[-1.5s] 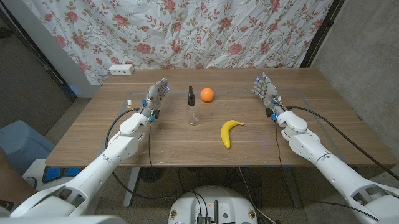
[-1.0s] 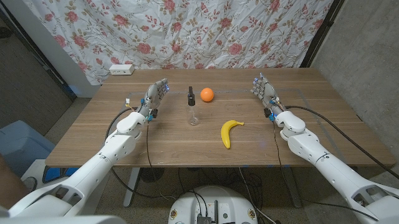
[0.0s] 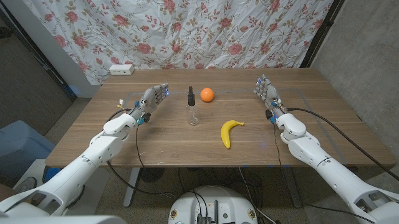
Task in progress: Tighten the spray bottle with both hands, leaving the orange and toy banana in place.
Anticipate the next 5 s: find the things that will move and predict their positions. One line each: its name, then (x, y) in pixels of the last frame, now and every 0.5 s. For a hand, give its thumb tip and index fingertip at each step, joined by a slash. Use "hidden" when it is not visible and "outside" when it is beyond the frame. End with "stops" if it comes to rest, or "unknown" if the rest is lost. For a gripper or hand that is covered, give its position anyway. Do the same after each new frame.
left robot hand: (163, 88)/(167, 84) (164, 89)/(168, 85) (165, 90)/(169, 87) (167, 92)/(170, 88) (171, 98)/(173, 91) (175, 104)/(176, 94) (179, 107)/(178, 95) (183, 110)/(182, 97) (187, 113)/(186, 100) (191, 116)/(189, 103) (194, 117)/(193, 106)

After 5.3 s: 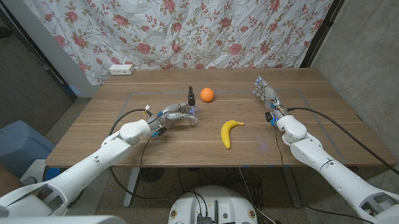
clear spray bottle with black trigger: (193, 108) (193, 107) (194, 106) (195, 103) (196, 102) (199, 101) (204, 101) (207, 99) (211, 98) stops
left robot hand: (195, 118)/(195, 107) (196, 117)/(196, 107) (196, 116)/(198, 106) (197, 113)/(198, 102) (198, 111)/(199, 101) (201, 109)/(202, 100) (204, 108)/(206, 99) (206, 106)/(208, 97) (208, 105)/(211, 96) stops
right robot hand: (253, 92)/(259, 77) (254, 92)/(260, 77) (254, 91)/(259, 76) (252, 90)/(257, 74) (251, 88)/(255, 71) (252, 84)/(252, 69) (251, 80)/(250, 67) (246, 77)/(246, 64) (241, 74)/(242, 62) (237, 74)/(238, 62) (235, 80)/(233, 64)

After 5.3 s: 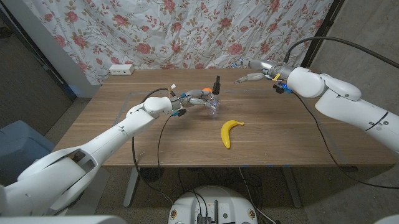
right robot hand: (234, 83)/(230, 65) (232, 84)/(226, 67) (230, 85)/(222, 68) (227, 87)/(218, 71) (225, 89)/(216, 75) (223, 90)/(215, 78) (222, 91)/(216, 80) (222, 92)/(217, 82) (221, 90)/(219, 84) stops

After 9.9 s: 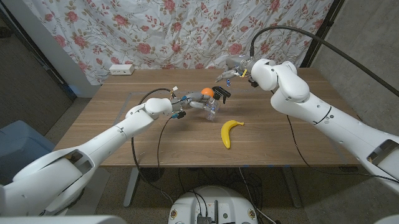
right robot hand: (216, 81)/(229, 85) (219, 76)/(230, 78) (224, 77)/(229, 70) (229, 79)/(229, 72) (234, 82)/(228, 72) (234, 86)/(227, 73) (232, 88)/(224, 75) (230, 89)/(222, 76) (230, 90)/(220, 78) (231, 90)/(219, 80) (231, 91)/(219, 82)

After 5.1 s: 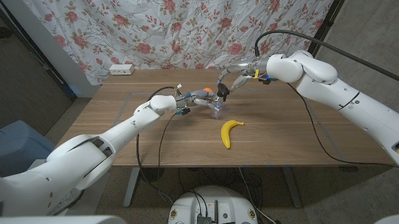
right robot hand: (231, 91)/(219, 83) (229, 92)/(219, 85) (228, 93)/(220, 86) (226, 91)/(221, 86) (224, 90)/(222, 85) (221, 89)/(223, 85) (218, 87)/(224, 85) (217, 86)/(225, 85) (216, 85)/(226, 85) stops

